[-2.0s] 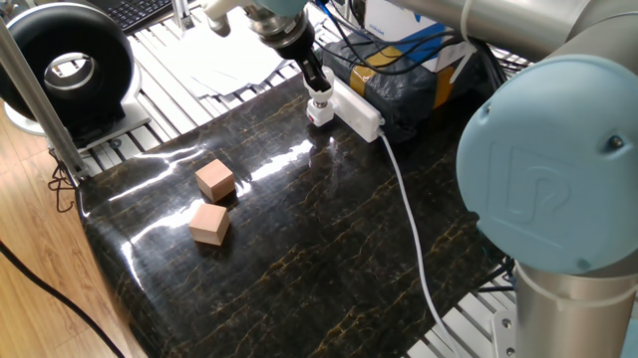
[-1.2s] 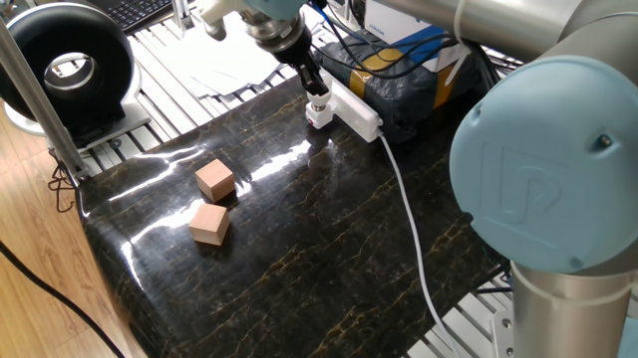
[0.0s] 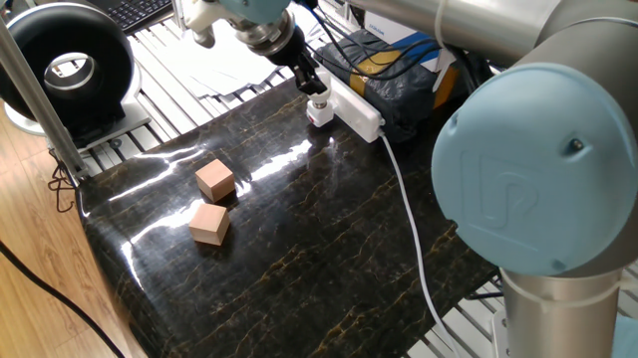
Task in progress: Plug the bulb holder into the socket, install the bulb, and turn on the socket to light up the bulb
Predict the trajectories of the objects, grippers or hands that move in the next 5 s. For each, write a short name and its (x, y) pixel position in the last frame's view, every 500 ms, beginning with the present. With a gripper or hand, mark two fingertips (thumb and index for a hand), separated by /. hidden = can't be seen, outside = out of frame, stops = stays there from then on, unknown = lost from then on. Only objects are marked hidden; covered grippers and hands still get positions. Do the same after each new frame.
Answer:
white light bulb: (318, 88) (316, 91) (314, 92) (313, 93) (312, 94) (312, 94) (311, 94) (310, 95) (308, 96) stops
white power strip: (352, 106) (350, 107) (348, 107) (347, 107) (347, 107) (347, 107) (347, 107) (346, 107) (343, 106) (341, 105) (338, 105)
gripper: (320, 85)/(317, 76) (317, 88)/(315, 79) (316, 89)/(314, 81) (315, 91)/(313, 83) (314, 93)/(312, 85) (313, 94)/(311, 86) (312, 95)/(310, 88) (309, 96)/(307, 88) (305, 99)/(302, 90) (302, 103)/(298, 91) (299, 103)/(295, 91)

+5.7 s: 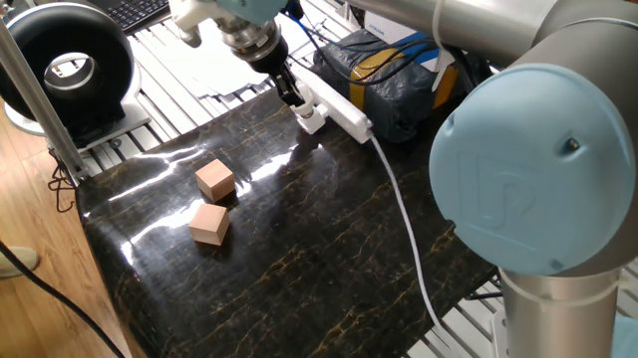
white light bulb: (301, 97) (299, 95) (300, 94) (307, 92) (316, 92) (320, 92) (320, 92) (320, 93) (318, 95) stops
white power strip: (334, 105) (332, 107) (334, 107) (341, 107) (349, 108) (352, 107) (353, 108) (352, 109) (351, 109) stops
gripper: (297, 94)/(297, 93) (297, 89)/(297, 89) (301, 87)/(301, 87) (309, 87)/(309, 87) (319, 88)/(318, 88) (321, 89)/(321, 88) (321, 90)/(320, 90) (321, 90)/(321, 90) (320, 92)/(320, 91) (317, 93)/(316, 93) (315, 94)/(315, 91)

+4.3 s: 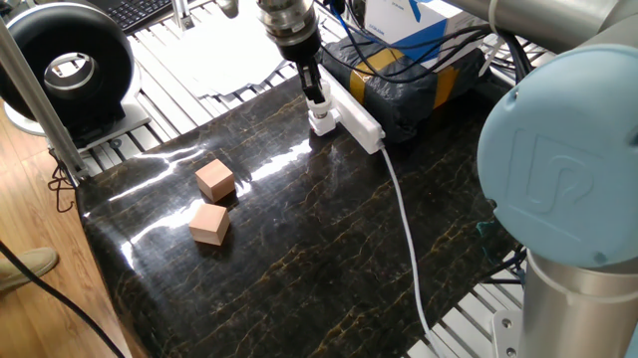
gripper: (318, 93)/(318, 92) (315, 93)/(315, 93) (315, 95)/(315, 88) (312, 103)/(309, 83) (315, 106)/(308, 82) (314, 106)/(304, 83) (313, 100)/(301, 80) (313, 101)/(298, 83) (315, 104)/(299, 87) (315, 104)/(300, 87) (311, 104)/(302, 93)

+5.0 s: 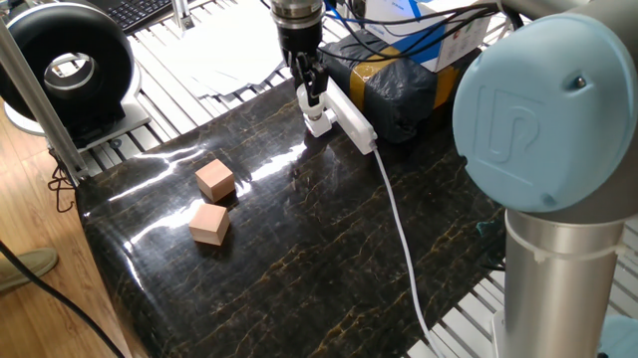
white light bulb: (311, 98) (310, 99) (310, 101) (307, 104) (305, 106) (303, 106) (302, 106) (306, 106) (305, 108) stops
white power strip: (344, 108) (344, 112) (344, 114) (344, 116) (342, 118) (341, 120) stops
gripper: (312, 104)/(302, 93) (310, 104)/(302, 95) (308, 105)/(303, 98) (303, 107)/(300, 101) (298, 108)/(298, 104) (295, 108)/(295, 105) (295, 107)/(296, 102) (299, 110)/(301, 97) (301, 115)/(301, 92) stops

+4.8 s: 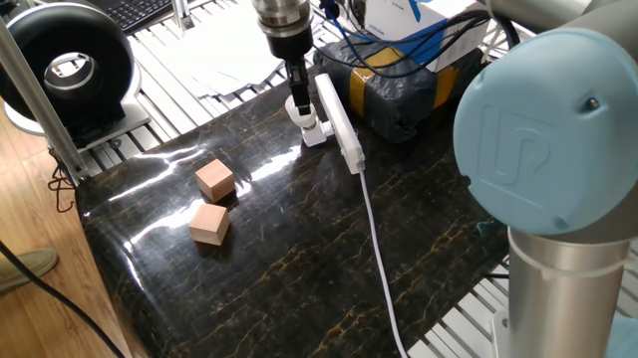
gripper: (304, 113)/(301, 89) (304, 114)/(297, 92) (301, 114)/(292, 93) (301, 115)/(294, 99) (299, 116)/(295, 102) (300, 116)/(298, 104) (301, 117)/(301, 105) (298, 120)/(301, 104) (295, 122)/(300, 97) (297, 119)/(297, 95) (301, 122)/(296, 101)

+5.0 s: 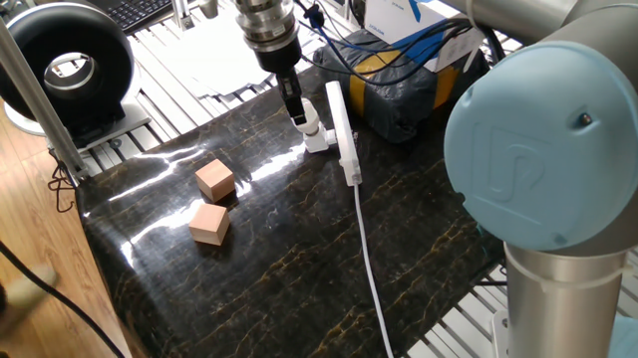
white light bulb: (305, 115) (306, 115) (308, 115) (309, 115) (305, 114) (302, 114) (301, 113) (306, 112) (313, 116) (316, 117) (320, 115)
human hand: outside outside outside outside outside outside outside (296, 212)/(318, 207) (338, 183)/(361, 182) (350, 178)/(373, 176) (350, 178)/(373, 175)
gripper: (301, 122)/(296, 101) (303, 121)/(298, 108) (304, 118)/(302, 108) (305, 117)/(305, 109) (303, 114)/(304, 108) (298, 115)/(300, 109) (295, 111)/(299, 102) (303, 107)/(305, 100) (311, 109)/(312, 102) (318, 111)/(319, 105) (324, 110)/(325, 104)

